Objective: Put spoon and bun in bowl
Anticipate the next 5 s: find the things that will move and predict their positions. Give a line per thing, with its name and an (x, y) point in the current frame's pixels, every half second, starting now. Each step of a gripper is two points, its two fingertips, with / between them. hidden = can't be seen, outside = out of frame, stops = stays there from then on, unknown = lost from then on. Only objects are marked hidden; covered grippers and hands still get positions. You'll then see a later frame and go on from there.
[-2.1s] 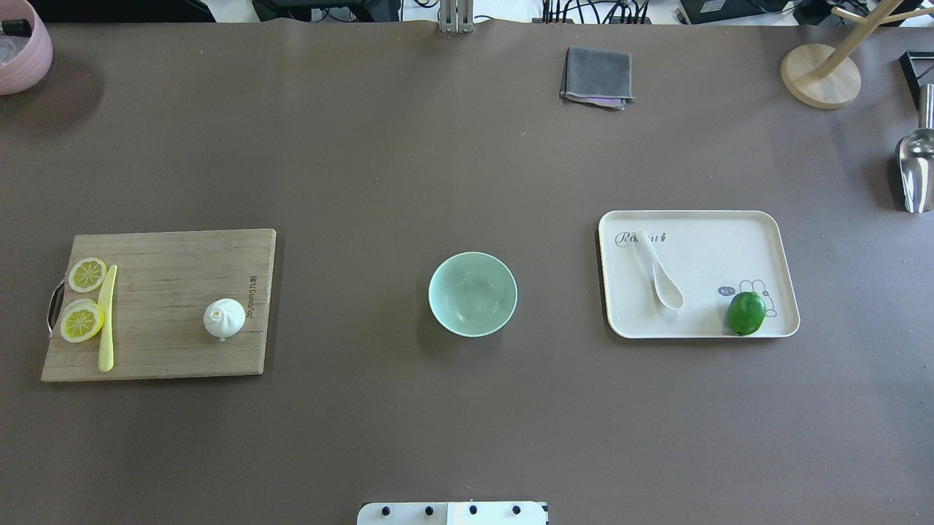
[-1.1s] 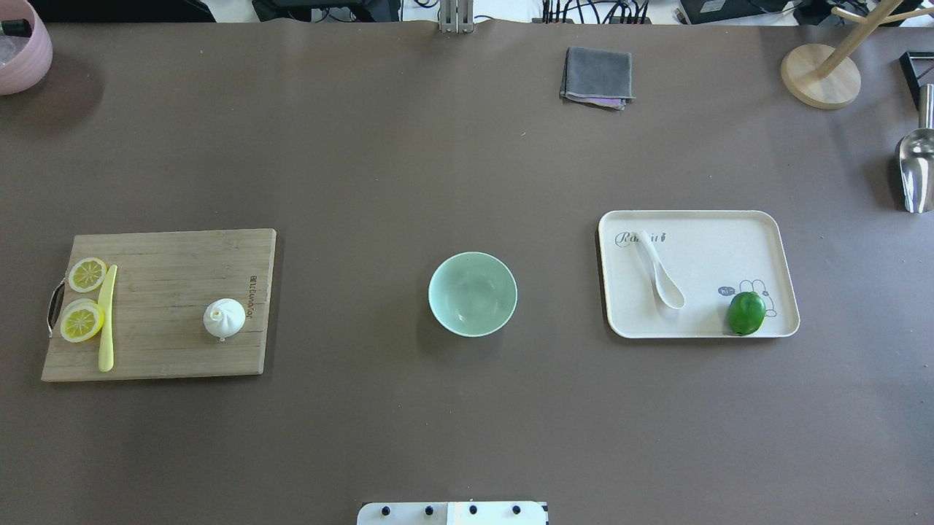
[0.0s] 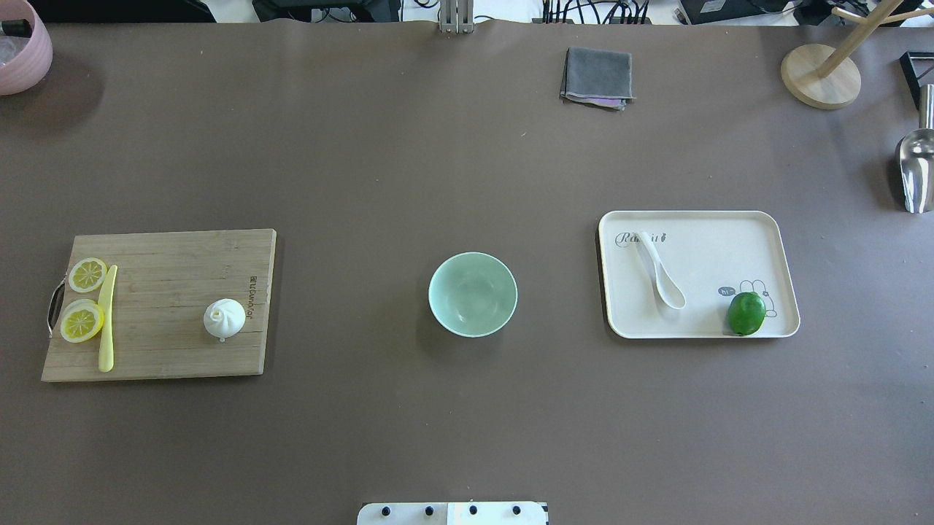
white ceramic spoon: (661, 276) (661, 276) (661, 276) (661, 276) (661, 276) (661, 276) (662, 266) (655, 239) (636, 228) (615, 226) (594, 230)
robot's left gripper: outside outside/(18, 117) outside/(49, 115) (1, 103)/(58, 116) (47, 125)/(99, 140) (52, 127)/(104, 142) (55, 125)/(108, 140) (135, 166)/(185, 178) (183, 254)/(232, 270) (182, 287)/(230, 304) (203, 305)/(243, 320)
robot's right gripper: outside (865, 189)/(911, 175) (719, 199)/(766, 186) (649, 254)/(695, 238) (642, 271)/(683, 256) (644, 266)/(662, 259) (646, 249)/(654, 246) (638, 218)/(647, 215) (614, 204)/(624, 203) (593, 204)/(603, 203) (568, 210)/(578, 211)

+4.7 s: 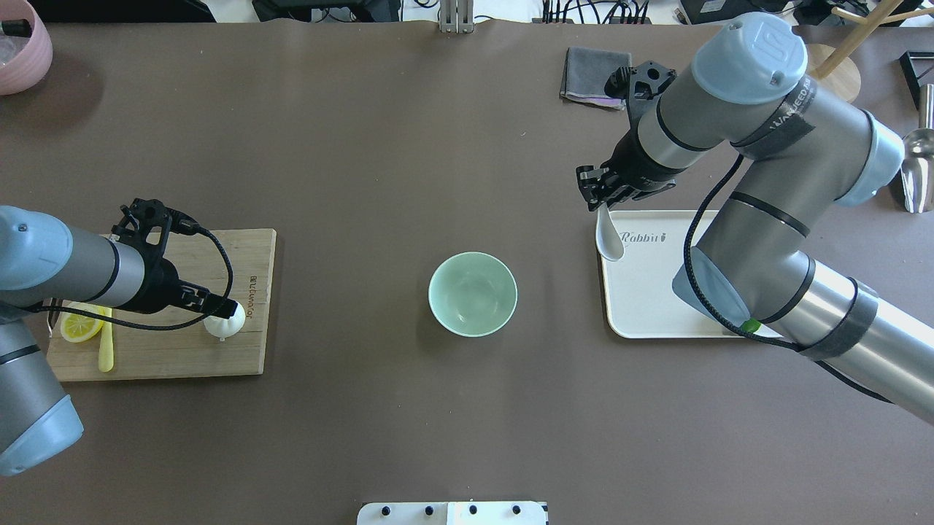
white ceramic spoon: (606, 227) (585, 232) (562, 238) (512, 274) (479, 295) (472, 291) (465, 287) stops
white steamed bun: (223, 318) (236, 315) (251, 309) (295, 266) (327, 239) (342, 239) (356, 239) (422, 267) (452, 274) (455, 261) (464, 272)
robot's left gripper: (191, 296)/(237, 313) (219, 310)/(237, 317) (253, 297)/(264, 301) (310, 249)/(318, 252) (318, 227)/(325, 229) (320, 226)/(327, 228) (351, 228)/(357, 229) (426, 264)/(433, 265) (451, 266)/(457, 267) (456, 254)/(474, 256) (437, 241)/(495, 245)
robot's right gripper: (580, 207)/(590, 207) (565, 211)/(575, 211) (543, 214)/(553, 214) (499, 244)/(509, 244) (456, 271)/(466, 271) (451, 263)/(461, 264) (456, 232)/(509, 238) (571, 215)/(626, 216) (629, 199)/(683, 193) (662, 185)/(716, 178) (691, 164)/(746, 161)

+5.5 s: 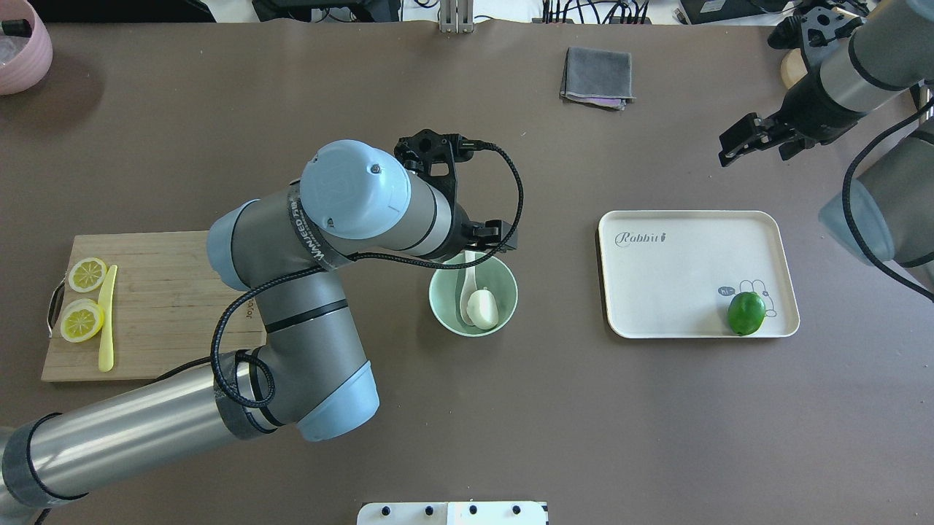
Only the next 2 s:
robot's left gripper: (439, 242)/(498, 243) (335, 182)/(397, 194) (49, 90)/(111, 117) outside outside
robot's right gripper: (726, 160)/(782, 153) (818, 172)/(874, 154) (895, 182)/outside outside outside

